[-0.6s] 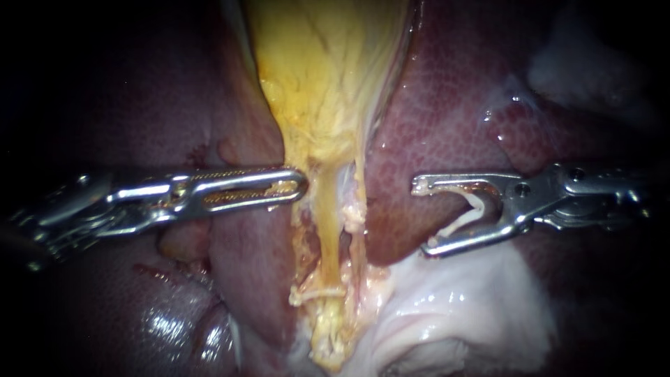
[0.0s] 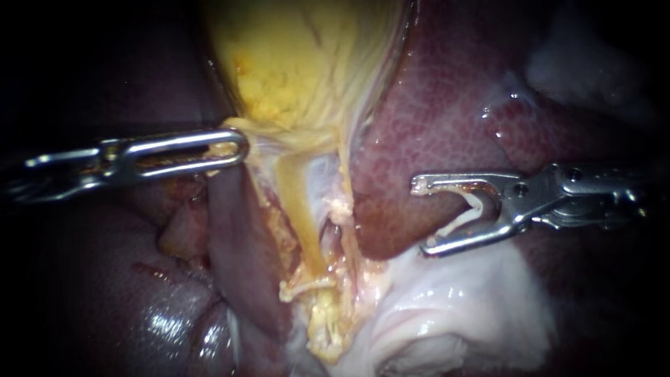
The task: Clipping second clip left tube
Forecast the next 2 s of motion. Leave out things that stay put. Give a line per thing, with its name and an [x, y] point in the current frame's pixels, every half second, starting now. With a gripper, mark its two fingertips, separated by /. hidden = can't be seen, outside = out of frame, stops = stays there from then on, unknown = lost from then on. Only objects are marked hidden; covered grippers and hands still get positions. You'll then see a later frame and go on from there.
white surgical clip: [456, 213] [396, 250] [339, 256] [323, 275] [299, 293]
left gripper: [247, 145]/[242, 153] [233, 147]/[227, 155] [233, 152]/[228, 160] [233, 151]/[228, 159] [233, 146]/[227, 154]
right gripper: [412, 185]/[422, 250] [353, 224]/[362, 287] [313, 231]/[311, 287] [303, 250]/[292, 311] [263, 274]/[275, 328]

